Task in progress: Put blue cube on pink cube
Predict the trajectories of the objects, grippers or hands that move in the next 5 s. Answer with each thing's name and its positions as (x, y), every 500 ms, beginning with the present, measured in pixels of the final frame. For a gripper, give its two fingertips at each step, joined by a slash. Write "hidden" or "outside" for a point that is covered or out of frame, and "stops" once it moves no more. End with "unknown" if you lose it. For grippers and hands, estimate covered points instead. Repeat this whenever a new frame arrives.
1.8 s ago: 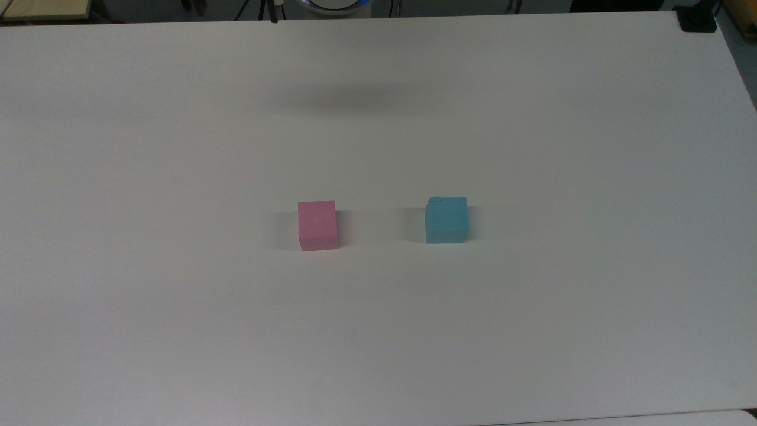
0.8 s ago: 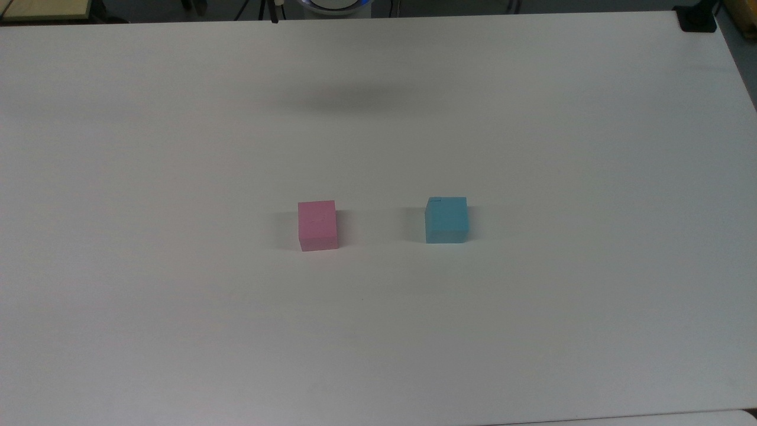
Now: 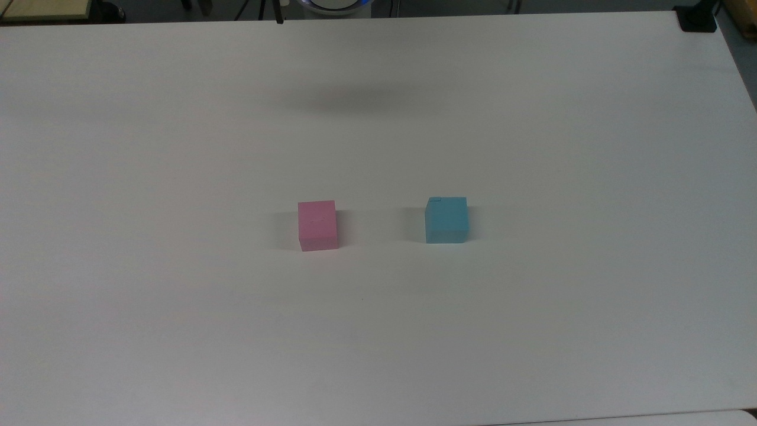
robot gripper: (206, 15)/(280, 22) (210, 15)/(284, 22) (206, 15)/(280, 24) (229, 33)/(304, 41) (255, 44)/(328, 49) (290, 74)/(361, 75) (326, 105)/(394, 102) (364, 138)/(431, 134) (395, 166)/(460, 167) (402, 195)/(463, 200) (420, 201)/(480, 206)

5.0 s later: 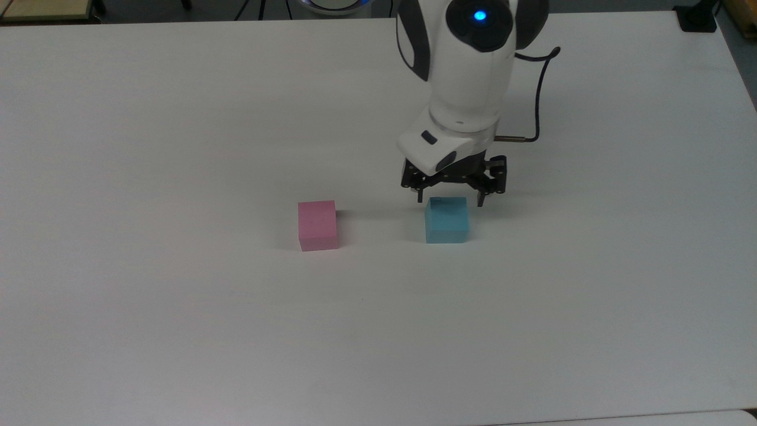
blue cube: (447, 220) (447, 220) (447, 220) (449, 223) (432, 207) (400, 163) (358, 142) (323, 163) (309, 191) (310, 205) (311, 212)
robot gripper: (420, 201)/(480, 206) (429, 204)/(486, 208) (424, 208)/(479, 213) (427, 215)/(473, 216) (410, 199)/(456, 198) (376, 157)/(423, 153) (333, 137)/(381, 133) (300, 158)/(348, 157) (287, 185)/(333, 185) (288, 200)/(332, 200) (290, 207)/(333, 207)

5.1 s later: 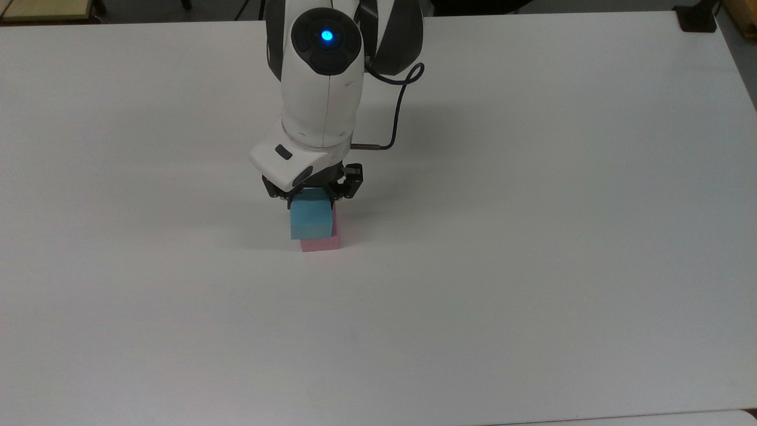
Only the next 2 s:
robot gripper: (290, 208)/(332, 208) (281, 202)/(336, 207) (264, 152)/(329, 165) (225, 56)/(296, 76) (198, 4)/(270, 24)

